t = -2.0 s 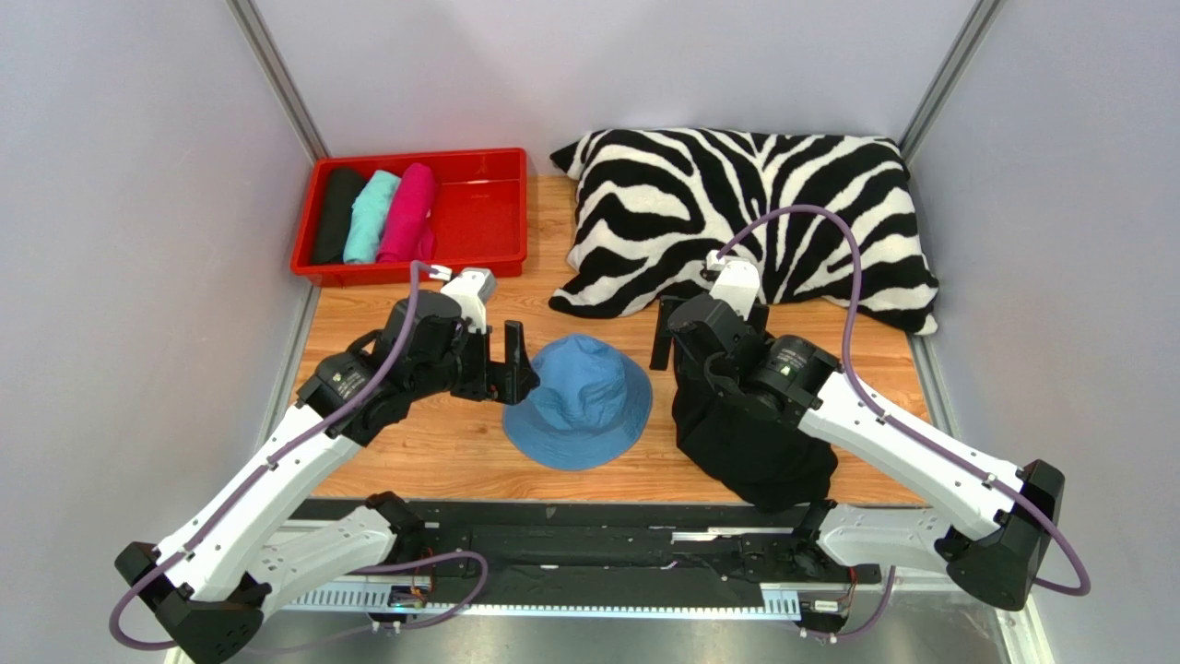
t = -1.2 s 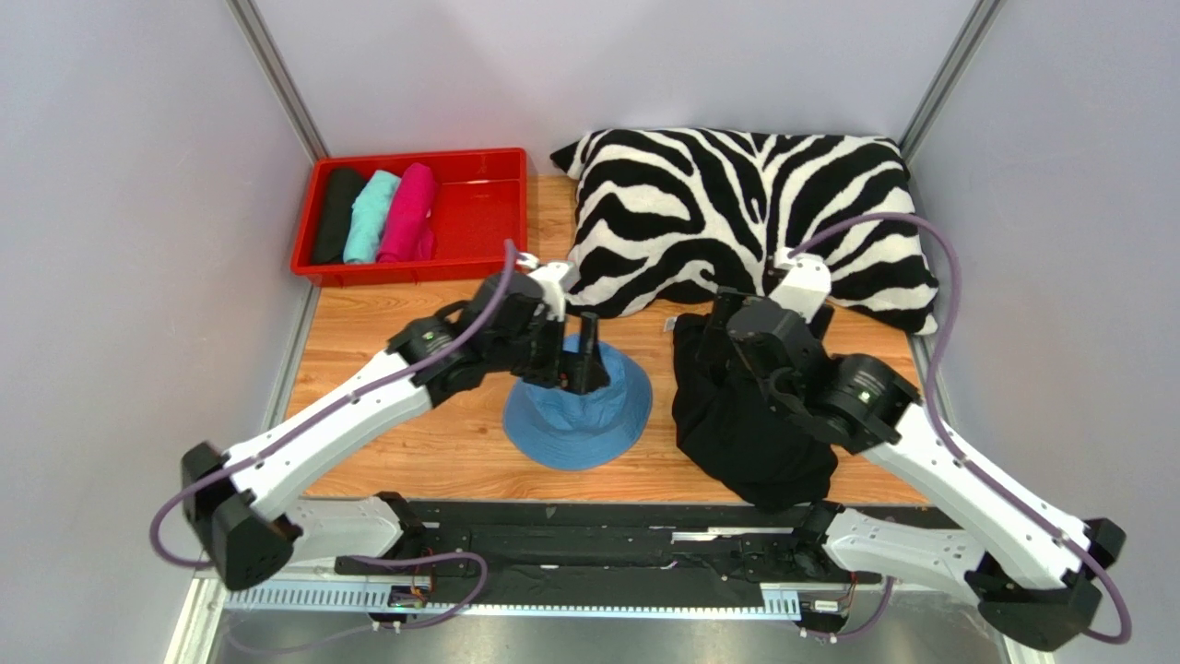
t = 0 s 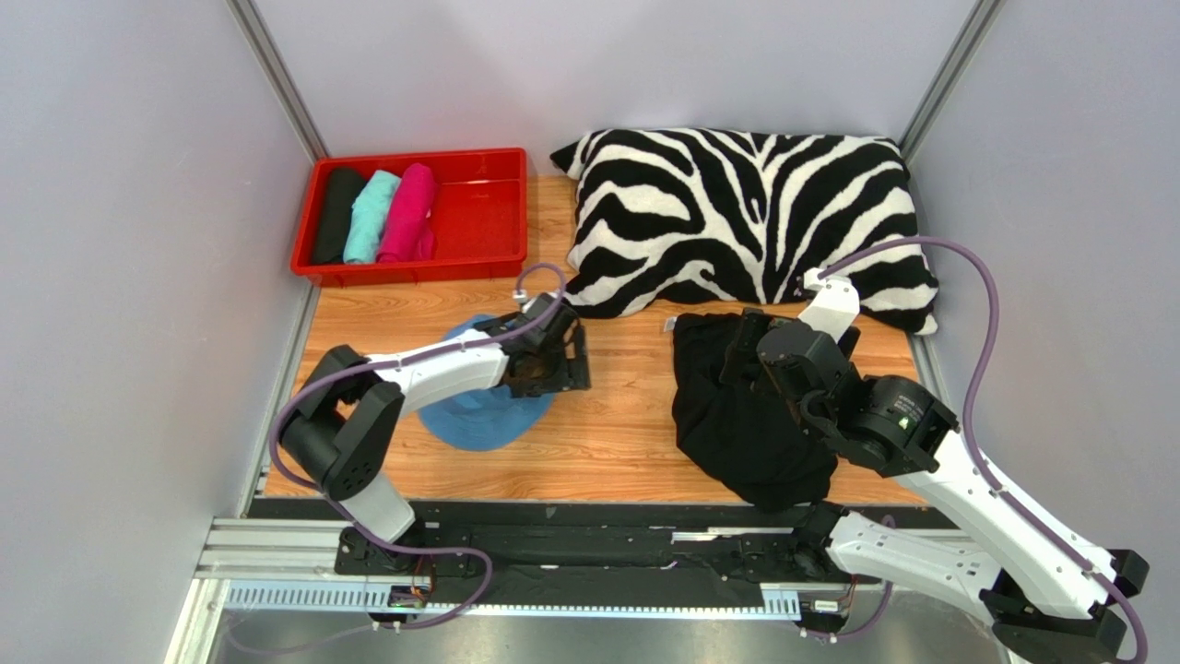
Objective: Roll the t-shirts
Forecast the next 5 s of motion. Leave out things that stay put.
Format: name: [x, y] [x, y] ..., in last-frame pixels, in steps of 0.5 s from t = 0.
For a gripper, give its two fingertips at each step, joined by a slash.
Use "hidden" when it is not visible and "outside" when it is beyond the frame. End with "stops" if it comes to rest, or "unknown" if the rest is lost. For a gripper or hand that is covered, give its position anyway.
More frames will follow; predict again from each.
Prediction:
blue bucket hat: [487, 384] [408, 387] [354, 393] stops
black floral-print t-shirt: [752, 408] [752, 408] [752, 408] [752, 408] [752, 408] [746, 409] [669, 382] [644, 376] [650, 385] [651, 381] [645, 348]
robot's left gripper: [541, 393]/[584, 386] [463, 380]/[500, 357] [401, 372]/[434, 343] [453, 335]/[493, 316] [638, 388]/[678, 394] [641, 405]/[641, 405] [541, 338]/[541, 338] [535, 359]/[562, 356] [560, 345]/[595, 346] [596, 368]/[603, 370] [531, 287]/[531, 287]
robot's right gripper: [731, 350]/[794, 361] [715, 356]/[777, 364] [709, 362]/[771, 365] [706, 361]/[768, 364] [759, 344]/[812, 369] [740, 371]/[749, 375] [686, 316]/[686, 316] [740, 332]/[740, 332] [752, 393]/[754, 394] [751, 381]/[752, 381] [781, 251]/[781, 251]

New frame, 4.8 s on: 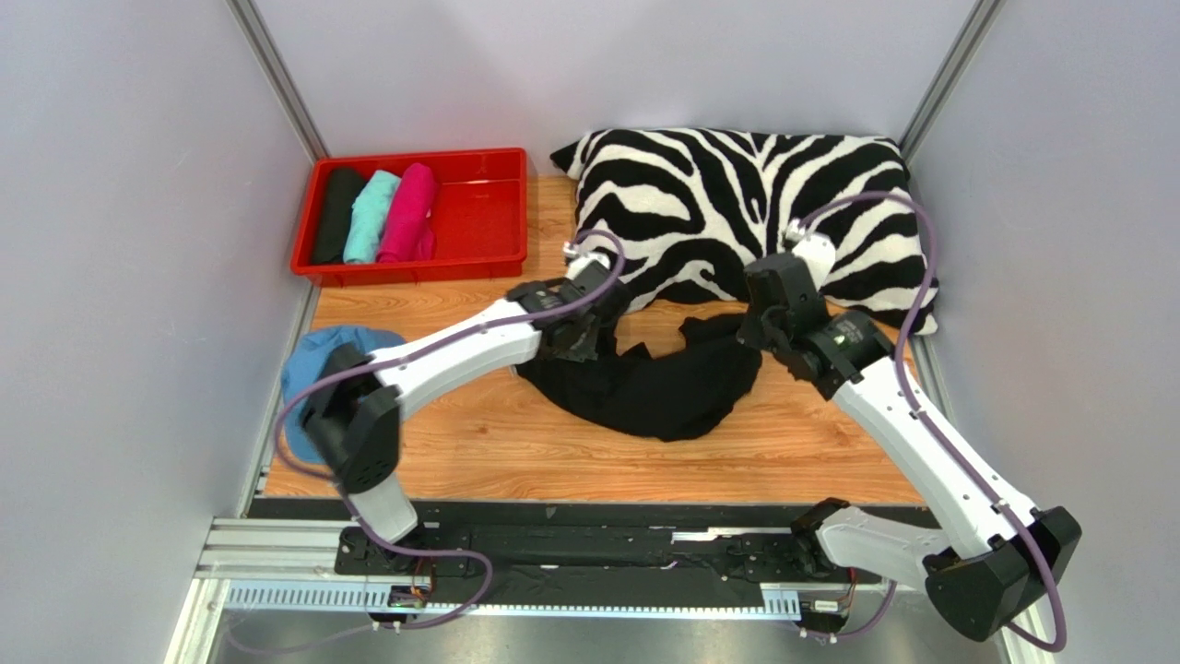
black floral-print t-shirt: [651, 374] [636, 312] [631, 278] [615, 270] [577, 339] [624, 359] [623, 370] [623, 371] [623, 371] [625, 371] [614, 365]
robot's left gripper: [572, 348]/[572, 348] [497, 269]/[497, 269] [516, 237]/[516, 237] [432, 228]/[432, 228] [456, 163]/[456, 163] [504, 274]/[537, 266] [464, 409]/[480, 397] [461, 435]/[472, 425] [461, 443]/[473, 433] [471, 428]/[471, 428] [432, 365]/[432, 365]
robot's right gripper: [754, 323]/[754, 323] [821, 221]/[821, 221] [785, 202]/[785, 202] [825, 194]/[825, 194] [795, 177]/[795, 177] [738, 261]/[780, 275] [765, 343]/[800, 360] [778, 352]/[810, 373] [779, 351]/[810, 372] [774, 355]/[808, 378] [765, 376]/[798, 398]

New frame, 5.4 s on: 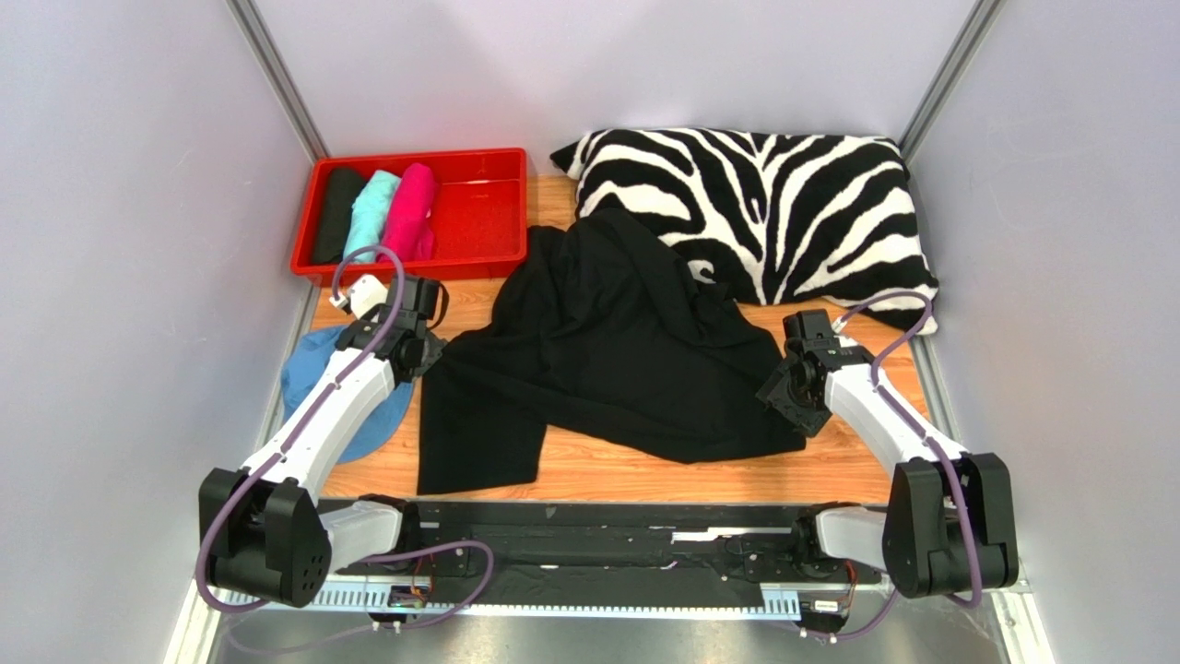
black floral-print t-shirt: [605, 360] [603, 355] [601, 353] [575, 316] [581, 323] [581, 323] [581, 323] [583, 323] [590, 326] stops
robot's left gripper: [421, 357]/[421, 357] [416, 344]/[416, 344] [416, 341]/[416, 341] [404, 328]/[404, 328] [418, 312]/[418, 312] [423, 310]/[423, 310] [425, 309]/[425, 309] [422, 309]/[422, 309] [420, 317]/[420, 317] stops
robot's right gripper: [768, 406]/[794, 426] [772, 386]/[801, 405] [779, 389]/[782, 391] [806, 306]/[806, 306] [756, 281]/[775, 288] [787, 336]/[812, 351] [767, 363]/[786, 376] [786, 362]/[786, 362] [796, 374]/[813, 383] [787, 402]/[807, 414] [779, 397]/[797, 413]

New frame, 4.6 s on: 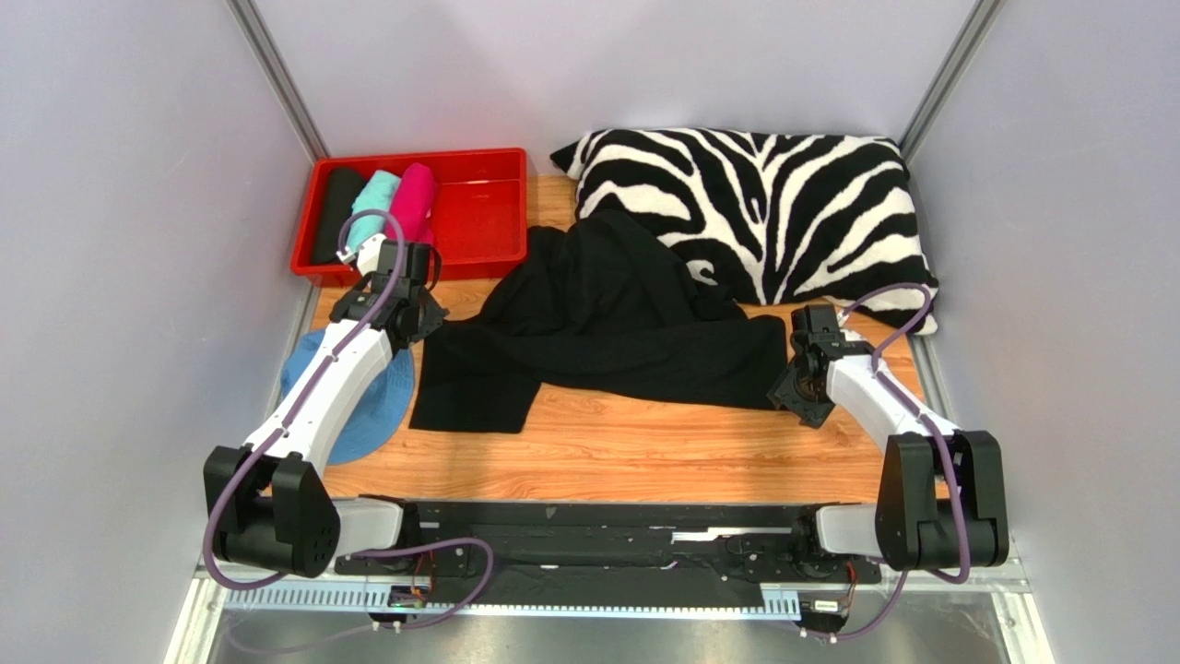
black floral-print t-shirt: [592, 332] [592, 332] [592, 332] [592, 332] [599, 301] [606, 294] [616, 341] [631, 313] [613, 139] [584, 225] [616, 290]
robot's left gripper: [426, 323]/[426, 323] [426, 323]/[426, 323] [427, 324]/[427, 324] [425, 333]/[425, 333] [412, 297]/[412, 297] [354, 233]/[354, 233] [293, 226]/[293, 226] [377, 108]/[377, 108] outside [399, 196]/[399, 196] [439, 408]/[439, 408]
robot's right gripper: [781, 405]/[801, 419] [780, 390]/[797, 407] [774, 394]/[791, 410] [782, 390]/[782, 390] [826, 278]/[826, 278] [909, 201]/[909, 201] [1014, 201]/[1014, 201] [929, 129]/[929, 129] outside [889, 217]/[889, 217] [808, 411]/[808, 411]

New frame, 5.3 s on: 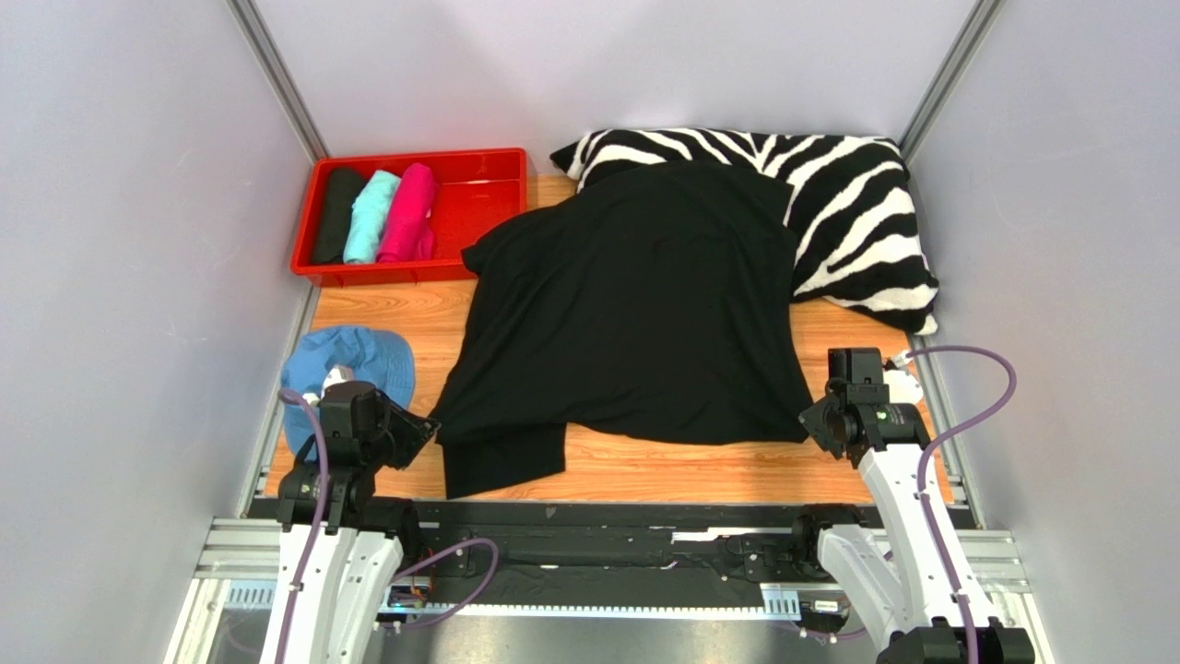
black floral-print t-shirt: [632, 323] [636, 337] [640, 336] [643, 340] [640, 346] [635, 355] [616, 374] stops
robot's left gripper: [434, 425]/[434, 425] [412, 422]/[412, 422] [402, 429]/[402, 429] [394, 438]/[394, 438] [392, 444]/[392, 444] [390, 446]/[390, 446] [402, 445]/[402, 445] [424, 405]/[424, 405] [437, 376]/[437, 376] [428, 370]/[446, 356] [435, 358]/[456, 343]
robot's right gripper: [812, 428]/[812, 428] [854, 415]/[854, 415] [885, 411]/[885, 411] [897, 409]/[897, 409] [899, 411]/[899, 411] [902, 413]/[902, 413] [875, 431]/[875, 431] [845, 429]/[845, 429] [839, 410]/[839, 410] [826, 377]/[852, 404] [738, 331]/[776, 351]

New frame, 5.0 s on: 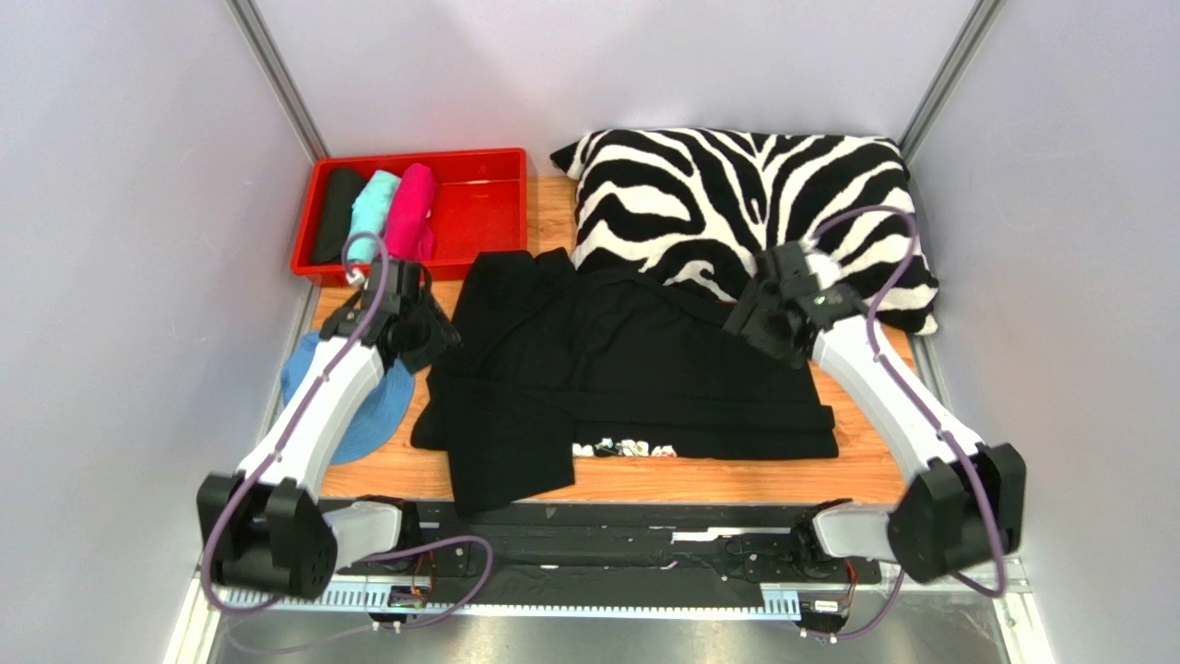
robot's left gripper: [435, 358]/[456, 343] [431, 455]/[453, 437] [440, 466]/[453, 455] [440, 466]/[451, 459] [441, 467]/[455, 458] [457, 444]/[457, 444] [479, 386]/[479, 386] [493, 340]/[493, 340] [487, 342]/[497, 338] [475, 368]/[494, 359] [482, 384]/[500, 374]
robot's right gripper: [738, 331]/[775, 352] [591, 456]/[625, 453] [560, 478]/[590, 473] [548, 480]/[562, 477] [551, 473]/[551, 473] [544, 450]/[544, 450] [562, 398]/[562, 398] [572, 358]/[572, 358] [583, 344]/[583, 344] stops

